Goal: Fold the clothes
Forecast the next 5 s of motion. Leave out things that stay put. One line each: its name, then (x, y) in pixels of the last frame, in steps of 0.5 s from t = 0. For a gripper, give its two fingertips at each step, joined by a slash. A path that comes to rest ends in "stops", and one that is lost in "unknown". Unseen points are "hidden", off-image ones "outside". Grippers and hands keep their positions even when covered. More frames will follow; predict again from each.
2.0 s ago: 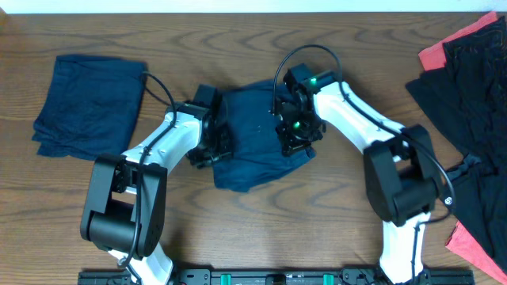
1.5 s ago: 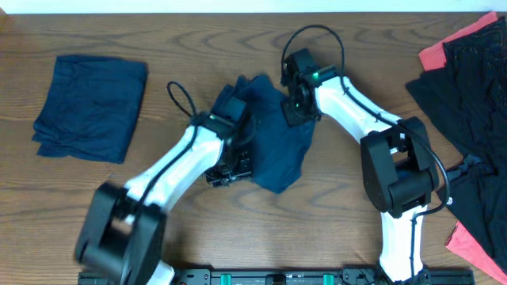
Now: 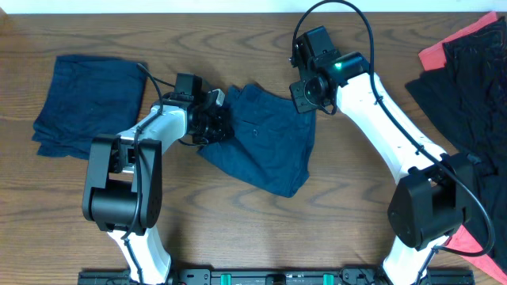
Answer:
navy blue shorts: (263, 139) (196, 92) (147, 74) (103, 62) (69, 54) (83, 93) (86, 107) (86, 109) stops
robot's left gripper: (232, 134)/(233, 134) (172, 90)/(173, 90) (76, 82)/(77, 81) (71, 76)/(71, 75) (52, 53)/(53, 52) (67, 115)/(68, 114) (47, 129)/(61, 90) (55, 121)/(59, 114) (69, 149)/(78, 129) (52, 100)/(82, 73) (140, 112)/(179, 106)
robot's right gripper: (303, 100)/(310, 98) (304, 103)/(311, 101) (307, 110)/(314, 108) (308, 111)/(315, 109) (310, 113)/(318, 111) (311, 113)/(319, 111) (312, 114)/(319, 112) (313, 116)/(320, 114) (314, 116)/(319, 115) (309, 95)/(346, 97) (352, 89)/(389, 99)

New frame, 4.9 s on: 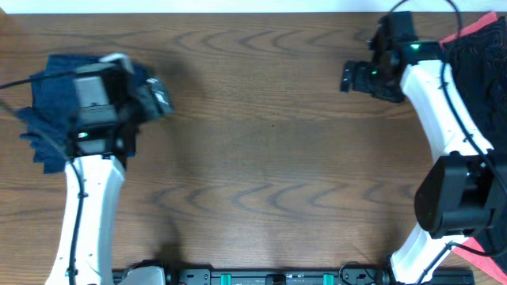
robot's left gripper: (130, 101)/(169, 91) (133, 144)/(175, 138) (115, 160)/(162, 153) stops
robot's right gripper: (345, 85)/(382, 94) (374, 88)/(414, 101) (384, 112)/(427, 123) (383, 137)/(426, 148) (382, 143)/(425, 155) (385, 142)/(430, 149) (380, 149)/(425, 152) (379, 151)/(425, 151) (373, 158)/(417, 158) stops

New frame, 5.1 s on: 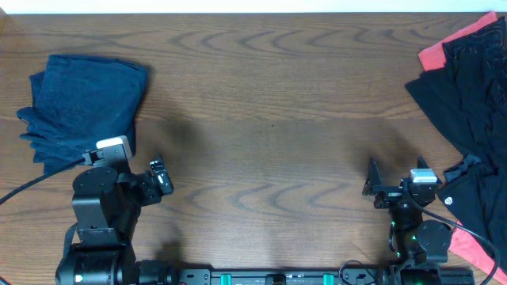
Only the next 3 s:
robot's left gripper: (115, 163)/(161, 155) (123, 180)/(166, 174) (128, 163)/(169, 158) stops

